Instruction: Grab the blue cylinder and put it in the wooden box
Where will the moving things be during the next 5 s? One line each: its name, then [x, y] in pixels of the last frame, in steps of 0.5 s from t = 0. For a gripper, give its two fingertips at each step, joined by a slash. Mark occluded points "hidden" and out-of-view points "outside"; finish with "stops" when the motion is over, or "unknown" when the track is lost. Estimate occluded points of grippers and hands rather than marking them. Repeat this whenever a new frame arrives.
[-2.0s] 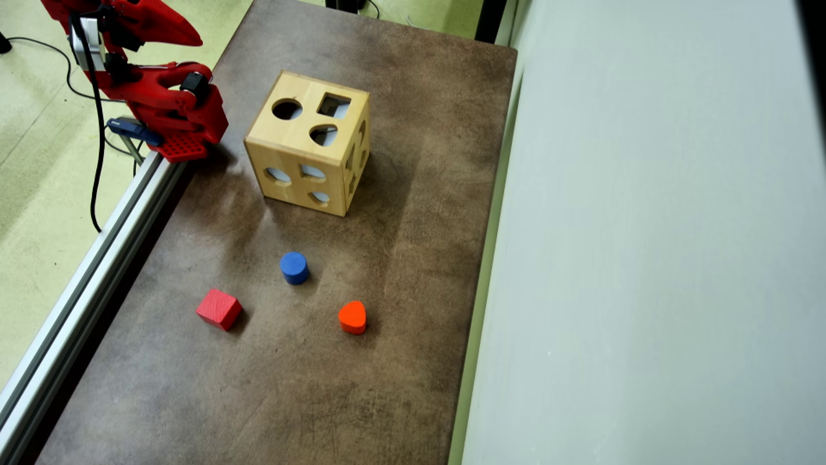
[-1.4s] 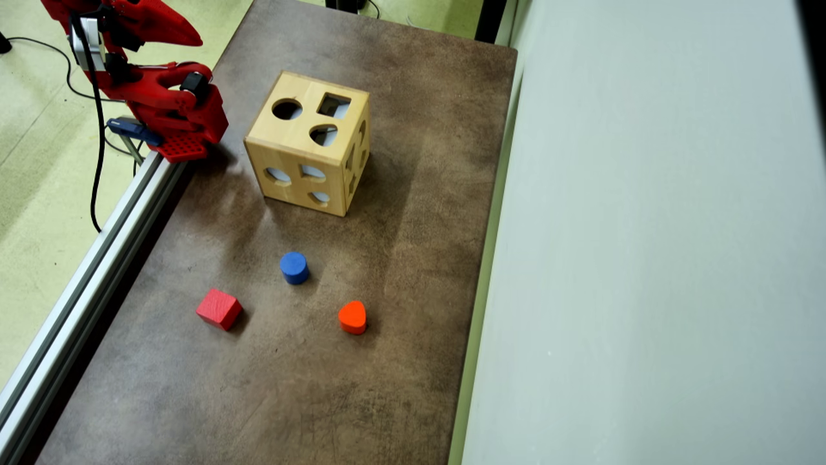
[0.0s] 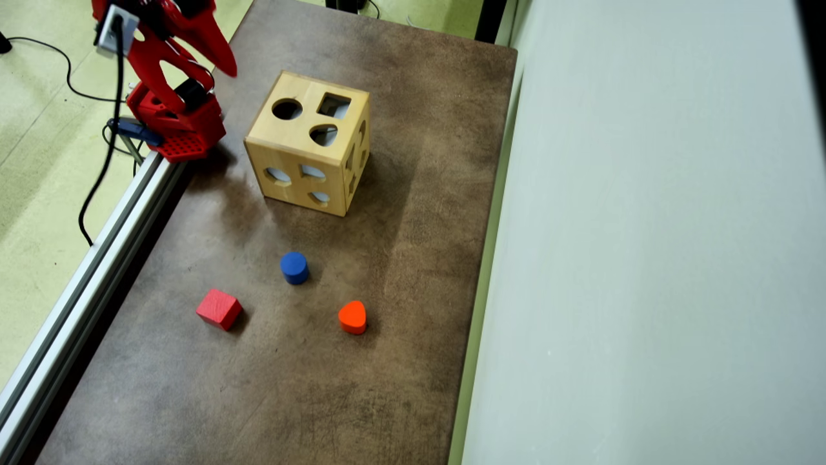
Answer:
gripper: [243, 89]/[243, 89] [244, 162]/[244, 162] [259, 190]/[252, 179] [265, 209]/[253, 187] [274, 234]/[262, 211] [279, 246]/[265, 218] [279, 250]/[265, 221] [282, 255]/[268, 227] [285, 263]/[271, 235] stops

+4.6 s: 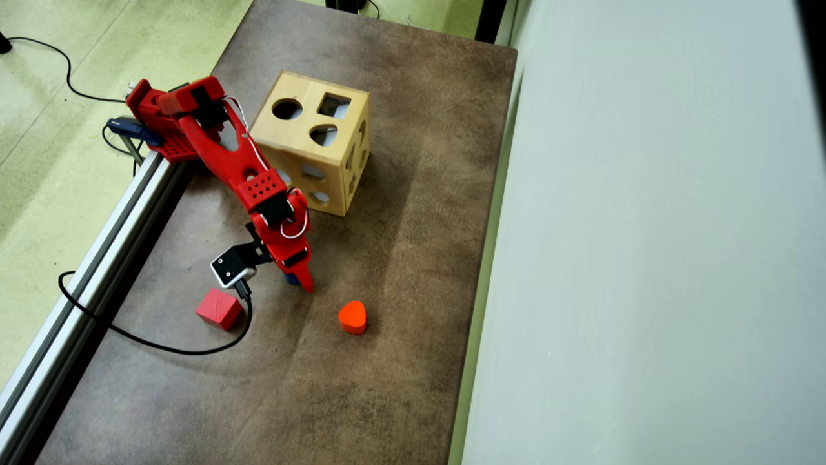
blue cylinder: [294, 269] [294, 269] [294, 269] [294, 269] [294, 269] [294, 270] [293, 269] [292, 267] [286, 251] [277, 206] [285, 149]
gripper: [284, 262]/[271, 235] [286, 265]/[273, 237] [286, 265]/[273, 237] [286, 265]/[272, 241] [286, 265]/[274, 245] [287, 267]/[277, 250] [286, 267]/[277, 251] [286, 265]/[277, 249] [286, 257]/[276, 241] [279, 209]/[267, 194] [290, 156]/[275, 146]

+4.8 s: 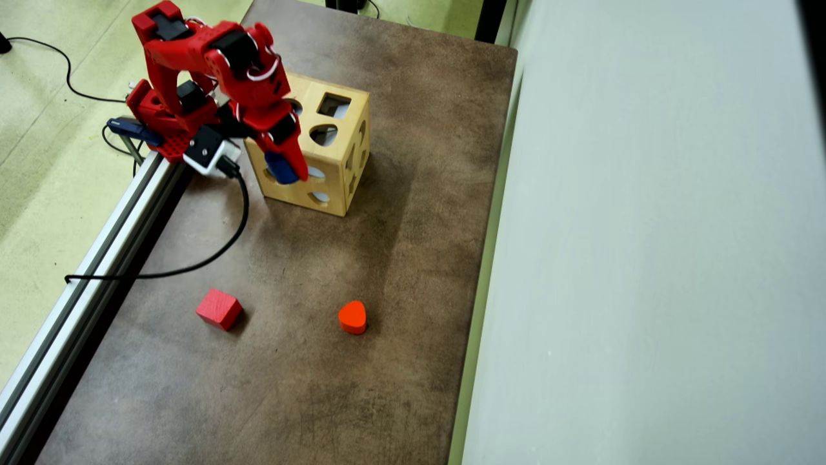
blue cylinder: [281, 167] [292, 121] [283, 106] [284, 100] [287, 99] stops
gripper: [283, 173]/[269, 161] [292, 130]/[275, 123] [282, 114]/[263, 108] [282, 107]/[262, 102] [279, 103]/[259, 99] [278, 104]/[257, 99] [278, 107]/[257, 102] [290, 111]/[263, 105] stops

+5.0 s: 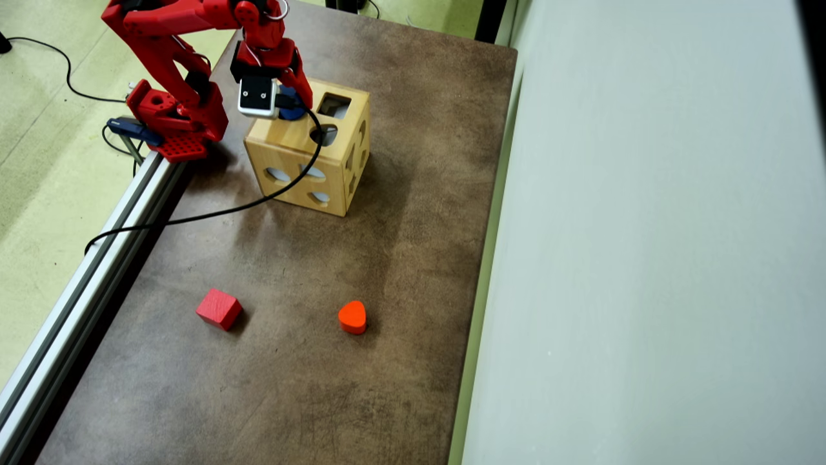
gripper: [285, 108]/[263, 104] [276, 105]/[254, 101] [276, 104]/[254, 100] [269, 78]/[263, 79] [244, 51]/[244, 52] [222, 40]/[222, 40] [210, 42]/[210, 43] stops

